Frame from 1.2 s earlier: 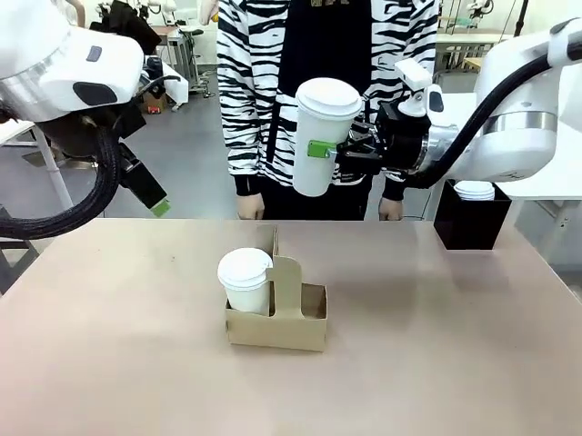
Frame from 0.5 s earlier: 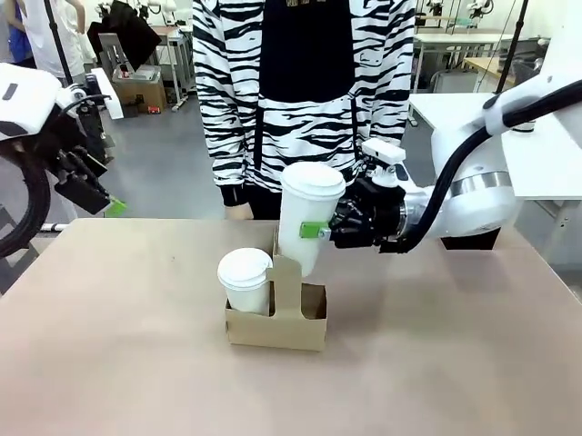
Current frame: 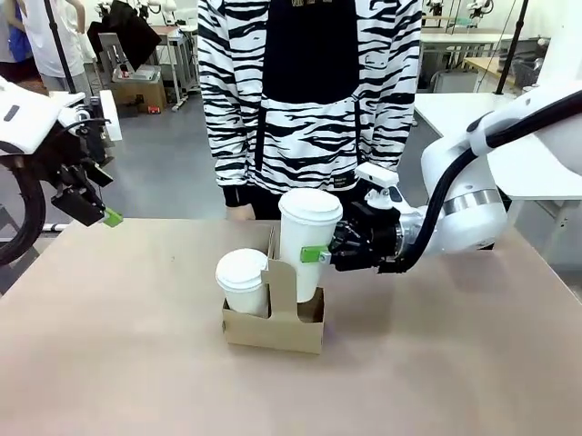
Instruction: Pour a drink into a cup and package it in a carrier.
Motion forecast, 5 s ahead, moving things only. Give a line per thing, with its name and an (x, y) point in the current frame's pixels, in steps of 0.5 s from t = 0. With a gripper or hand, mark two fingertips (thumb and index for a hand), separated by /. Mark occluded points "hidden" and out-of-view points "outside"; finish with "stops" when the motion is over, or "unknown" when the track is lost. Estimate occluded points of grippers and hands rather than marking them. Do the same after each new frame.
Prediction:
white lidded paper cup: (307, 243) (310, 256) (309, 270) (308, 283) (309, 293) (312, 298) (320, 300) stops
white lidded paper cup: (246, 291) (246, 291) (246, 291) (246, 291) (247, 291) (251, 288) (266, 275) (269, 274) (273, 272) stops
brown cardboard cup carrier: (274, 306) (274, 306) (274, 306) (274, 307) (276, 308) (279, 308) (292, 302) (295, 302) stops
robot's right gripper: (283, 233)/(302, 253) (288, 247)/(306, 269) (285, 262)/(301, 284) (284, 275)/(300, 299) (286, 286)/(302, 311) (291, 281)/(309, 312) (318, 280)/(337, 313) (351, 275)/(367, 307) (408, 265)/(411, 284) (466, 235)/(452, 246) (474, 234)/(459, 243)

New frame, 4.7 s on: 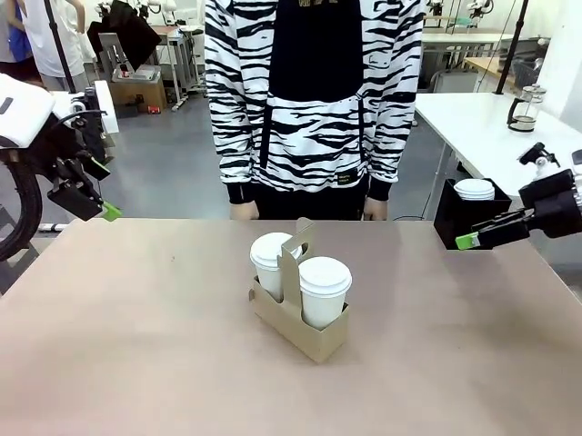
white lidded paper cup: (324, 299) (324, 299) (324, 299) (324, 299) (326, 265) (328, 232) hidden hidden (471, 114) (505, 117) (525, 114)
white lidded paper cup: (275, 272) (275, 272) (275, 272) (275, 272) (276, 253) (291, 226) (359, 182) (427, 139) (489, 118) (534, 117) hidden
brown cardboard cup carrier: (298, 301) (298, 301) (298, 301) (298, 301) (299, 275) (310, 239) (366, 192) (421, 145) (474, 125) (519, 123) (536, 121)
hand on the left: (257, 218)/(250, 227) (257, 218)/(249, 227) (273, 205)/(264, 212) (305, 220)/(276, 235) (316, 210)/(292, 219) (330, 187)/(318, 189) (382, 147)/(377, 150) (435, 107)/(436, 111) (488, 86)/(491, 89) (535, 83)/(539, 85) (550, 87)/(556, 85)
hand on the right: (366, 218)/(372, 224) (365, 218)/(371, 224) (368, 218)/(373, 225) (376, 218)/(381, 224) (370, 206)/(374, 213) (361, 193)/(365, 203) outside outside outside outside outside

